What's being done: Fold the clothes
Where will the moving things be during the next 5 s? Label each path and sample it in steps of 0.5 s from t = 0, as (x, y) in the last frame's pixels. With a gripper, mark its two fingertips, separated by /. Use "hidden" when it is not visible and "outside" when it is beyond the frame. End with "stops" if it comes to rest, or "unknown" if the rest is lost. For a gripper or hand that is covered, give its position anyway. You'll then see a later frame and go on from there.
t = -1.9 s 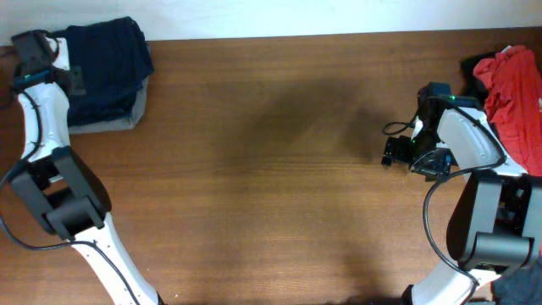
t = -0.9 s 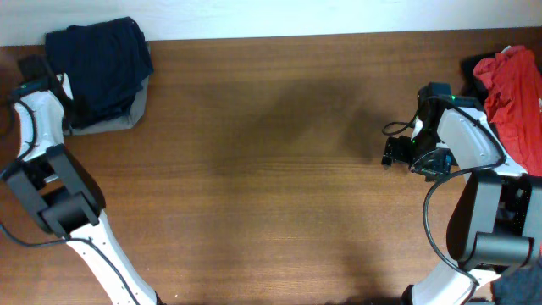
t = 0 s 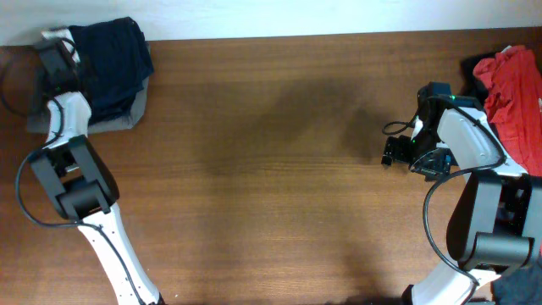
robot's left gripper: (72, 58)/(77, 57) (67, 56)/(73, 55) (68, 39)/(85, 37) (101, 58)/(120, 56) (74, 33)/(117, 31) (76, 74)/(126, 71) (89, 108)/(150, 120) (143, 159)/(192, 178) (175, 186)/(213, 200) stops

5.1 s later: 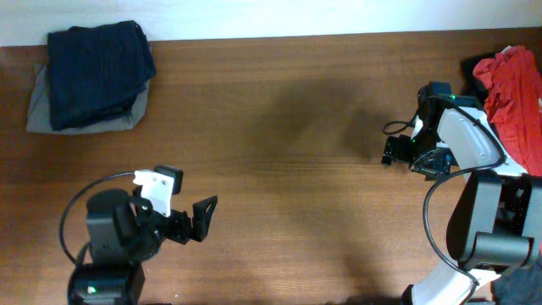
robot's left gripper: (175, 184)/(214, 197) (176, 191)/(216, 201) (162, 187)/(205, 195) (150, 193)/(193, 193) (149, 191)/(195, 195) (144, 191)/(190, 194) stops
robot's right gripper: (387, 167)/(425, 179) (387, 167)/(425, 179) (387, 167)/(425, 179) (387, 167)/(425, 179) (387, 167)/(425, 179) (387, 167)/(425, 179) (387, 167)/(425, 179) (387, 167)/(425, 179) (385, 133)/(426, 143) (390, 174)/(432, 182) (389, 185)/(430, 189)

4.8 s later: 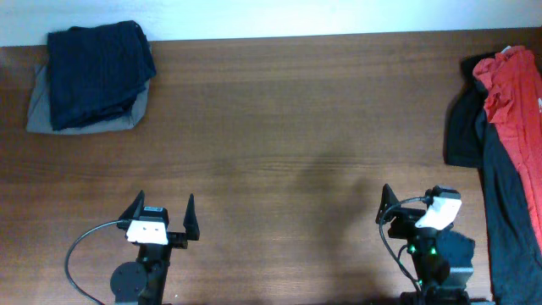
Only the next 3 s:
robot's right gripper: (386, 186)/(427, 191) (389, 185)/(431, 188) (382, 186)/(425, 184) stops

